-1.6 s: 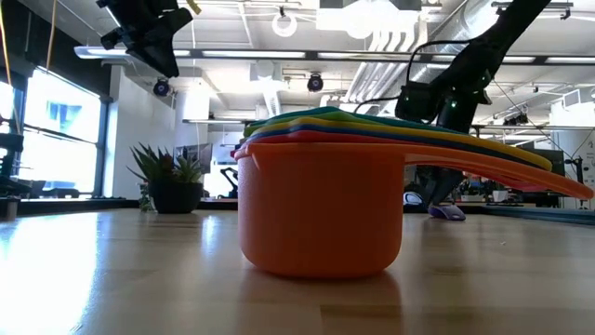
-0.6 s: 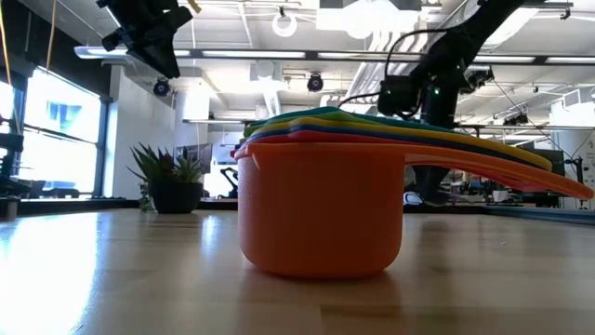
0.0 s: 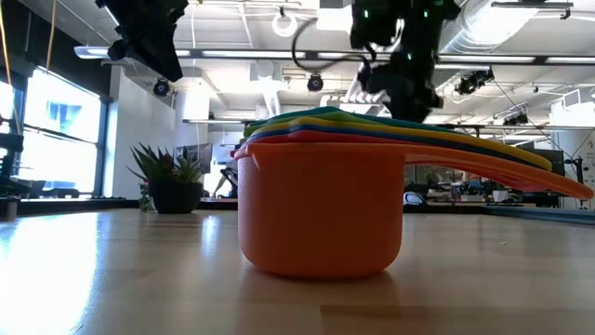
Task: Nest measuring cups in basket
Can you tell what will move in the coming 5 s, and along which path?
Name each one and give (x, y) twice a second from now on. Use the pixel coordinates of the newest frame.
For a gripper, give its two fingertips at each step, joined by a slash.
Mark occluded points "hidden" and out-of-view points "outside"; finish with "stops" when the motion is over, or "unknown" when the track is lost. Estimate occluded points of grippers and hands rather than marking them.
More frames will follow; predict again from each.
small purple measuring cup: (409, 127) hidden hidden hidden (345, 16) (349, 39) (350, 47) (359, 68) (358, 95) (358, 128) (358, 128)
robot's left gripper: (178, 80)/(182, 78) (177, 75)/(180, 71) (172, 66)/(174, 60) (168, 60)/(170, 54) (168, 61)/(170, 55) (169, 62)/(171, 56) (169, 63)/(173, 57) (169, 63)/(173, 57) (169, 63)/(173, 57) (168, 62)/(172, 56) (147, 49)/(149, 41)
robot's right gripper: (398, 151)/(398, 151) (364, 83)/(364, 83) (310, 11)/(310, 11) outside outside (332, 31)/(330, 32) (339, 28)/(336, 29) (352, 55)/(349, 57) (358, 69)/(343, 74) (356, 108)/(346, 110) (398, 97)/(395, 98)

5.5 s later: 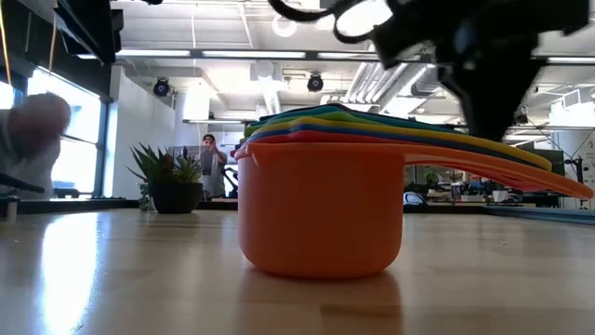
small purple measuring cup: (358, 128) (358, 128) (358, 128) (358, 128) (353, 129) (325, 150) (312, 163) stops
stack of nested colorful measuring cups: (351, 187) (351, 187) (351, 187) (351, 187) (349, 187) (321, 191) (309, 193) stops
robot's left gripper: (110, 61)/(108, 52) (116, 67)/(115, 59) (120, 68)/(119, 60) (119, 68)/(118, 60) (121, 68)/(119, 61) (122, 69)/(120, 62) (123, 69)/(121, 62) (133, 61)/(131, 52) (201, 27)/(198, 15) (254, 121)/(254, 115) (277, 192)/(280, 188)
robot's right gripper: (484, 161)/(481, 159) outside outside/(481, 4) (340, 89)/(340, 89) (374, 152)/(374, 152) (321, 179)/(321, 179) (293, 191)/(293, 191) (321, 139)/(321, 139) (351, 89)/(351, 89) (371, 133)/(371, 133) (371, 171)/(371, 171)

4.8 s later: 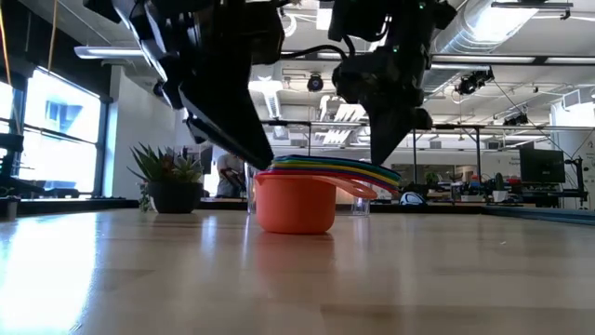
small purple measuring cup: (311, 165) (311, 165) (319, 166) (324, 167) stops
robot's left gripper: (269, 166)/(270, 161) (296, 206)/(299, 203) (305, 203)/(310, 200) (316, 194)/(321, 191) (309, 200)/(314, 198) (253, 178)/(255, 175) (216, 109)/(217, 104) (173, 82)/(173, 79) (155, 69)/(155, 66) (147, 61)/(147, 58) (146, 60)/(147, 57)
robot's right gripper: (375, 164)/(375, 164) (367, 178)/(367, 178) (367, 190)/(367, 190) (357, 184)/(357, 184) (367, 186)/(367, 186) (378, 145)/(378, 145) (348, 88)/(348, 88) (304, 45)/(304, 45) (286, 33)/(286, 33) (277, 10)/(277, 10) outside/(281, 16)

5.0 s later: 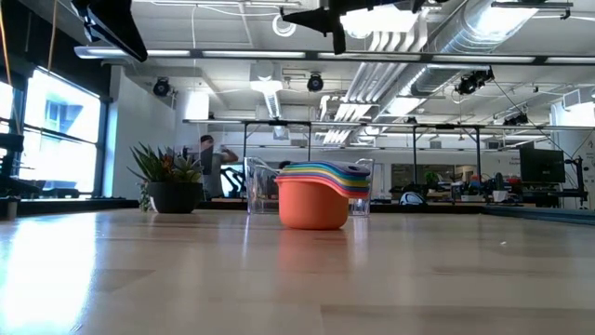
robot's right gripper: outside/(281, 16) outside/(297, 11) (325, 29)/(349, 52) (323, 57)/(358, 77) (316, 97)/(358, 112) (312, 135)/(357, 145) (311, 159)/(357, 165) (316, 188)/(363, 190) (321, 203)/(366, 203) (332, 203)/(355, 203) (332, 203)/(355, 203)

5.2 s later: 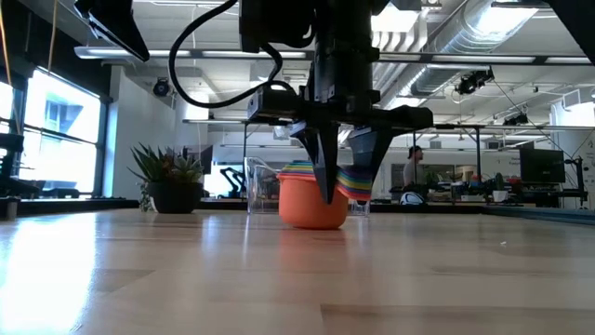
small purple measuring cup: (328, 168) (325, 168) (307, 156) (289, 119) (289, 113) (300, 138) (306, 154) (307, 165) (308, 175) stops
stack of nested colorful measuring cups: (320, 194) (316, 193) (298, 178) (282, 137) (283, 128) (295, 151) (301, 166) (303, 176) (304, 186) (305, 190) (306, 192)
robot's left gripper: (149, 60)/(149, 58) (149, 60)/(149, 58) (152, 59)/(152, 58) (155, 62)/(155, 61) (154, 70)/(155, 70) (151, 75)/(153, 75) stops
robot's right gripper: (332, 203)/(355, 203) (331, 203)/(353, 203) (314, 192)/(333, 192) (289, 141)/(304, 143) (303, 123)/(312, 124) (321, 152)/(325, 152) (324, 185)/(328, 184) (326, 193)/(330, 192) stops

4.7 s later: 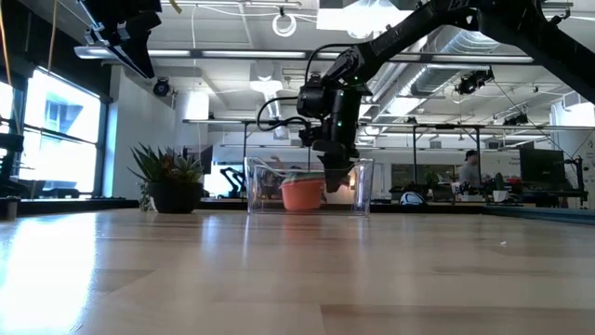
robot's left gripper: (150, 77)/(153, 77) (150, 77)/(154, 77) (153, 75)/(156, 74) (149, 63)/(152, 60) (151, 74)/(152, 70) (157, 96)/(157, 92) (162, 105)/(162, 102) stops
robot's right gripper: (328, 193)/(332, 193) (327, 191)/(334, 191) (312, 141)/(322, 144) (293, 70)/(303, 80) outside/(286, 14) outside outside outside outside/(439, 18) (460, 35)/(451, 60) (466, 66)/(456, 88)

